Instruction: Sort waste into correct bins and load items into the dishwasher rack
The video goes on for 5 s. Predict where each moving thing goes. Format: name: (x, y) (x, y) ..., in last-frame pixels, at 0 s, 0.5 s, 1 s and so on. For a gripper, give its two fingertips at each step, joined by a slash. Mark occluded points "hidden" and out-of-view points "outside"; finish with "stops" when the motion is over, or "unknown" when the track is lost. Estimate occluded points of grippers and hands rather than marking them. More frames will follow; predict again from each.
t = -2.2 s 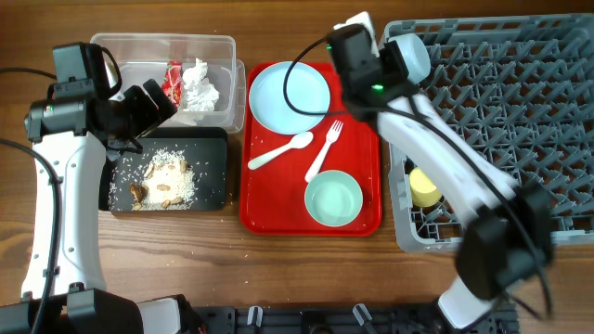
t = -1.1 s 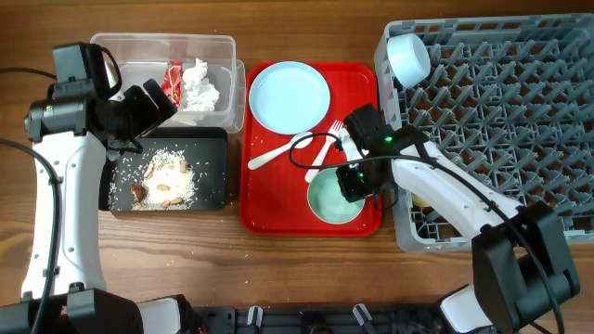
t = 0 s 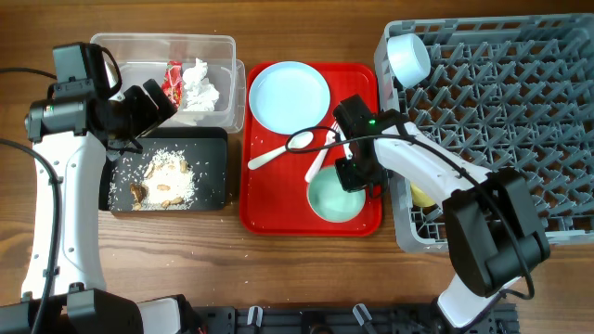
green bowl: (336, 194) (336, 173) hidden (462, 85) (453, 88) (451, 84) stops
robot's right gripper: (355, 185)/(357, 184) (381, 142)/(381, 142) (508, 87)/(509, 87) (478, 83)/(478, 83) (468, 85)/(468, 85) (437, 92)/(450, 85) (397, 98)/(425, 91) (492, 63)/(520, 82) (458, 99)/(470, 108) (461, 96)/(473, 105) (465, 103)/(466, 104)

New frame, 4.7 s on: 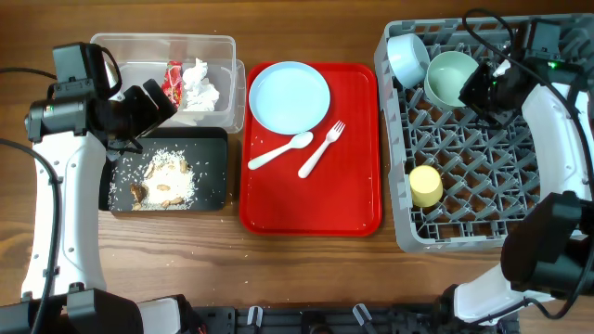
green bowl: (451, 80) (449, 81) (507, 67) (488, 76) (469, 85) (455, 93) (433, 100) (422, 110) stops
robot's right gripper: (461, 97)/(473, 106) (468, 102)/(468, 103) (536, 92)/(537, 92) (501, 98)/(501, 98) (478, 94)/(478, 94) (466, 97)/(467, 97) (434, 113)/(440, 111) (382, 124)/(407, 115) (297, 113)/(318, 113) (313, 120)/(327, 123) (327, 115)/(338, 118)

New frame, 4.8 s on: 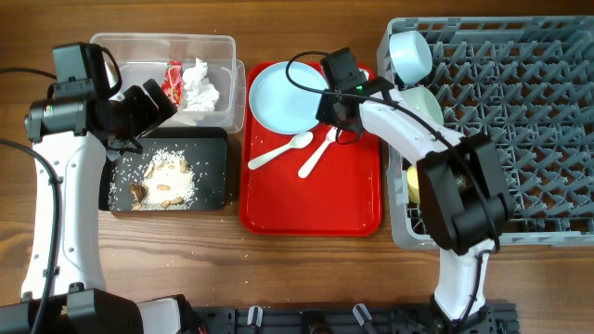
light blue plate: (290, 97) (289, 98) (288, 98) (289, 107) (332, 78) (447, 38) (499, 45) (474, 54) (471, 65) (472, 71) (473, 70)
off-white spoon: (281, 150) (281, 150) (281, 150) (283, 156) (285, 162) stops
robot's right gripper: (328, 114)/(340, 117) (325, 116)/(334, 118) (322, 98)/(331, 100) (325, 115)/(327, 116) (354, 94)/(354, 94) (544, 37)/(545, 37) (536, 43)/(537, 43) (502, 55)/(513, 52) (482, 40)/(540, 42) (358, 71)/(402, 73) (324, 139)/(346, 144)

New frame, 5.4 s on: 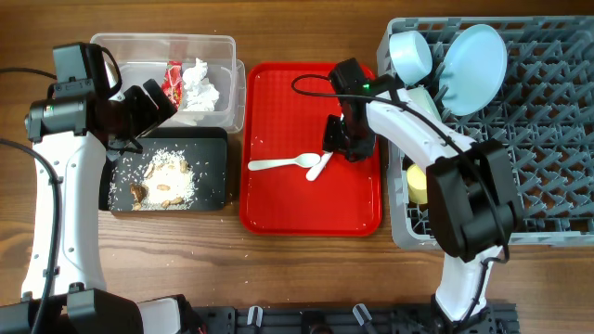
pale pink fork: (330, 152) (333, 152) (343, 141) (397, 137) (457, 144) (437, 161) hidden (437, 161) stops
robot's right gripper: (328, 150)/(345, 155) (335, 152)/(338, 153) (339, 150)/(340, 150) (448, 119)/(449, 120) (469, 136)/(470, 139) (439, 86)/(469, 109) (310, 135)/(339, 135) (292, 146)/(314, 140) (289, 151)/(303, 134) (285, 170)/(296, 147) (287, 169)/(293, 158)

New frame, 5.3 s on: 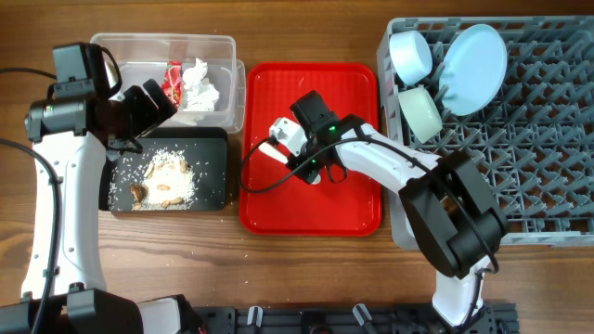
off-white spoon: (291, 163) (314, 137) (468, 125) (488, 137) (475, 156) stops
robot's left gripper: (133, 136)/(172, 107) (133, 136)/(172, 107) (133, 136)/(172, 107) (133, 136)/(172, 107) (133, 136)/(172, 107) (132, 136)/(172, 107) (133, 136)/(172, 107) (133, 136)/(172, 107) (133, 136)/(172, 107) (127, 140)/(168, 110) (125, 124)/(174, 114)
robot's right gripper: (295, 167)/(295, 166) (317, 140)/(318, 139) (480, 110)/(482, 112) (477, 124)/(493, 155) (469, 112)/(519, 136) (486, 139)/(550, 151) (449, 152)/(507, 150) (419, 172)/(468, 166) stops

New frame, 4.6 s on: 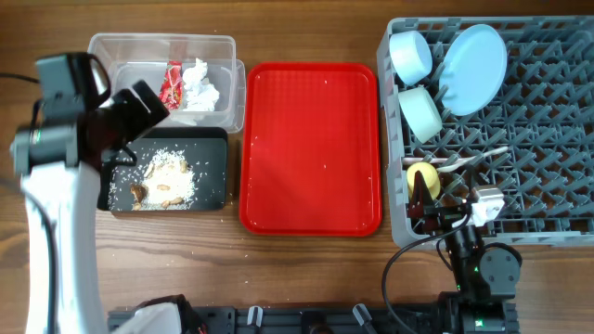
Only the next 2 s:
robot's left gripper: (119, 134)/(161, 104) (137, 139)/(185, 134) (161, 173)/(206, 175) (152, 180)/(196, 175) (150, 180)/(195, 174)

